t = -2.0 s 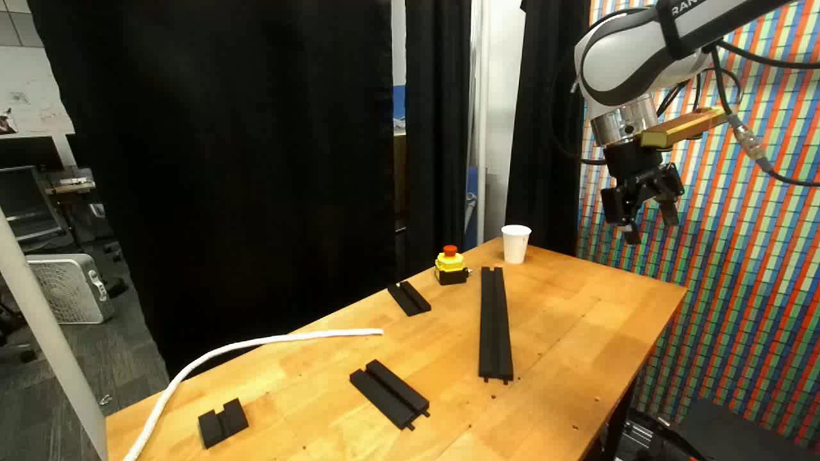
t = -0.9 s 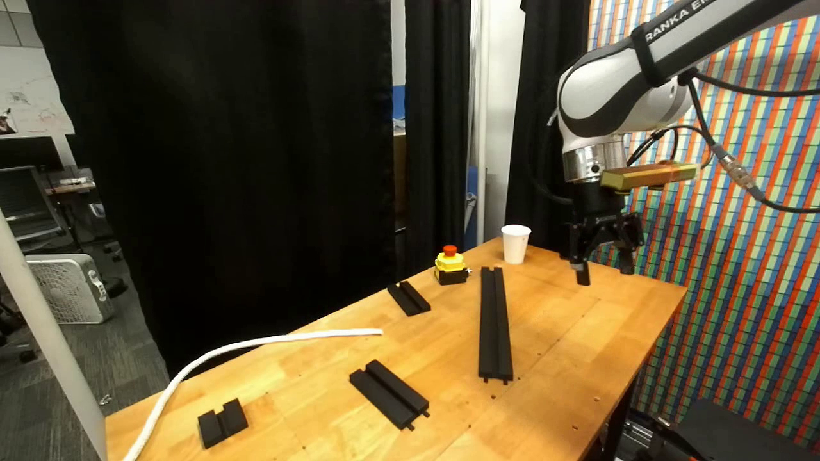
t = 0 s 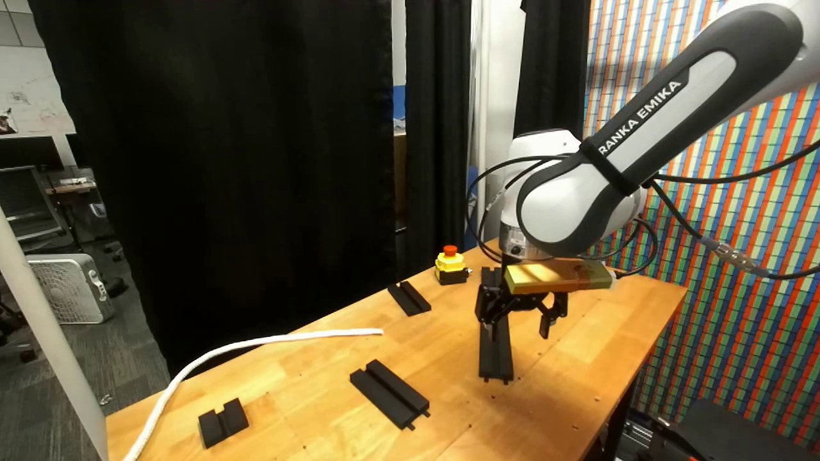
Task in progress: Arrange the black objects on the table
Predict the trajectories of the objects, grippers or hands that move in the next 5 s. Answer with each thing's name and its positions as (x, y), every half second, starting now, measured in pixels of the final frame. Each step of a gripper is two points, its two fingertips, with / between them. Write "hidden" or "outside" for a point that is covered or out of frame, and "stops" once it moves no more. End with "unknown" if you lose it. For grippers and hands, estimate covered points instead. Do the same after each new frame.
black grooved track piece: (496, 353) (496, 353) (496, 353) (496, 353) (496, 353) (495, 353) (492, 362) (503, 376) (500, 367) (497, 362) (491, 353)
black grooved track piece: (493, 311) (493, 311) (493, 311) (493, 311) (493, 311) (493, 311) (488, 319) (485, 328) stops
gripper: (541, 334)/(495, 338) (540, 340)/(493, 340) (538, 350)/(492, 347) (525, 354)/(481, 352) (521, 359)/(477, 356) (511, 362)/(479, 360) (509, 370)/(476, 370) (526, 384)/(490, 386) (518, 374)/(482, 372) (513, 369)/(478, 365) (509, 359)/(472, 359)

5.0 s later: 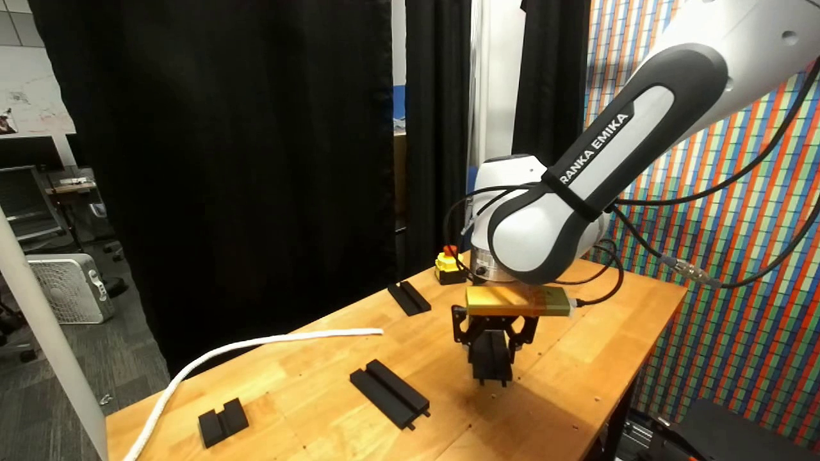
black grooved track piece: (491, 353) (474, 359) (447, 370) (424, 380) (404, 387) (395, 386) stops
gripper: (509, 359)/(472, 359) (491, 358)/(455, 366) (464, 365)/(434, 384) (442, 380)/(417, 402) (420, 386)/(395, 409) (412, 389)/(386, 411) stops

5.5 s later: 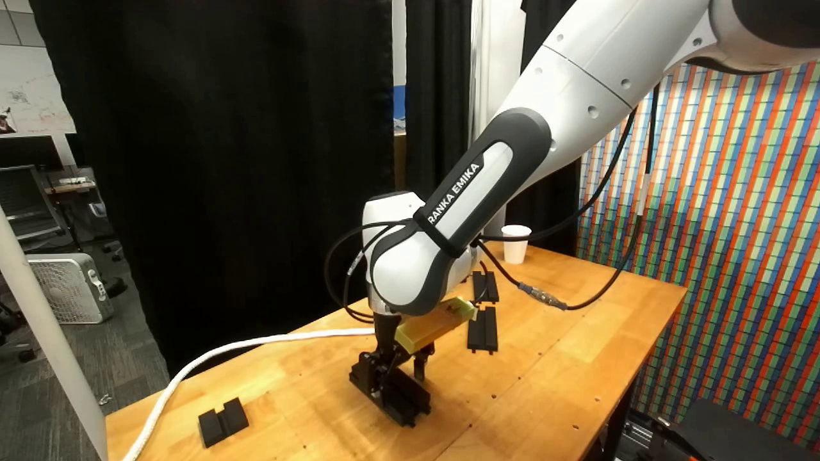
black grooved track piece: (482, 329) (482, 329) (482, 329) (482, 329) (482, 329) (482, 329) (482, 329) (477, 334) (468, 344) (458, 354) (436, 365)
gripper: (418, 379)/(383, 404) (418, 364)/(380, 387) (452, 308)/(411, 320) (513, 297)/(473, 299) (515, 318)/(475, 317) (502, 330)/(463, 329) (501, 333)/(463, 331) (499, 336)/(467, 334) (493, 340)/(464, 339) (476, 356)/(445, 362) (452, 362)/(419, 374)

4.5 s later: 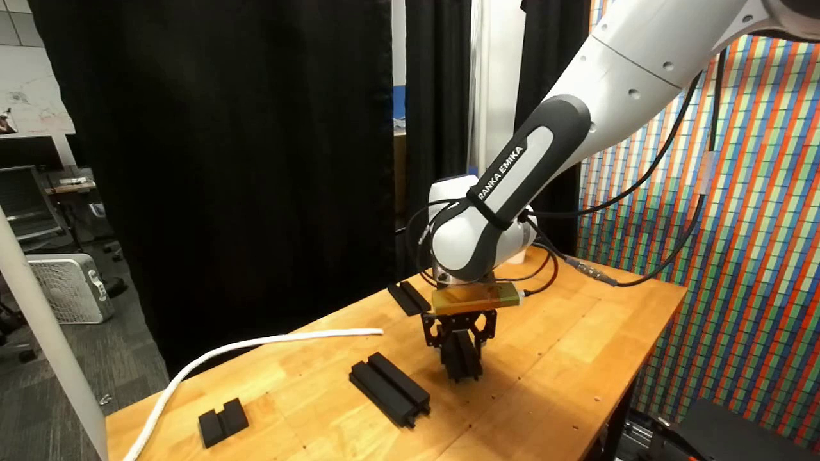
black grooved track piece: (460, 353) (437, 364) (419, 373) (407, 377) (399, 377) (396, 377) stops
gripper: (477, 356)/(446, 360) (453, 361)/(421, 373) (433, 373)/(400, 390) (424, 375)/(393, 395) (417, 377)/(390, 400) (417, 377)/(391, 400) (416, 372)/(390, 394) (412, 371)/(387, 393) (414, 366)/(380, 395) (411, 349)/(375, 376) (450, 293)/(415, 309)

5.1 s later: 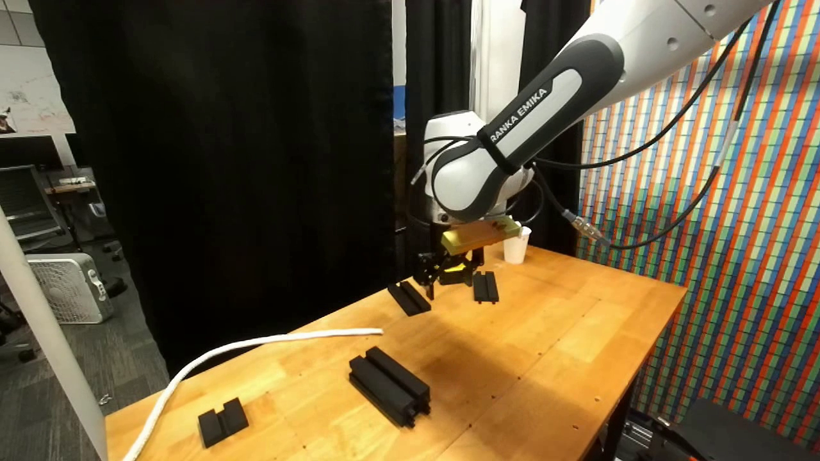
black grooved track piece: (486, 287) (486, 287) (486, 287) (486, 287) (486, 287) (486, 287) (486, 287) (489, 289) (493, 298) (470, 324) (444, 341)
gripper: (468, 284)/(433, 297) (508, 278)/(474, 284) (504, 284)/(471, 287) (509, 281)/(477, 284) (507, 285)/(476, 286) (502, 286)/(471, 287) (501, 291)/(473, 292) (503, 293)/(480, 294) (510, 299)/(484, 303) (487, 327)/(458, 336) (460, 333)/(429, 348)

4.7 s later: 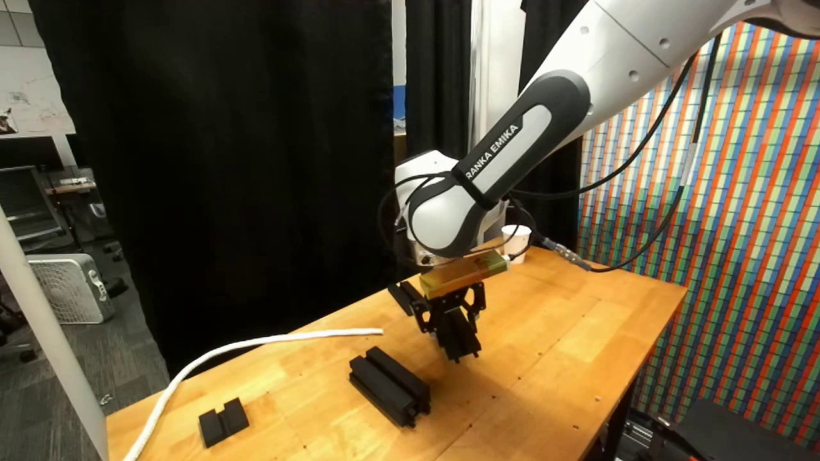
black grooved track piece: (456, 336) (433, 346) (419, 360) (409, 367) (401, 370) (394, 370) (389, 369) (383, 368) (388, 371) stops
gripper: (473, 330)/(443, 343) (450, 339)/(418, 355) (433, 353)/(403, 373) (426, 361)/(399, 384) (419, 370)/(394, 394) (407, 367)/(382, 391) (404, 365)/(379, 388) (405, 364)/(381, 386) (409, 363)/(385, 385) (415, 357)/(382, 385) (432, 330)/(400, 358)

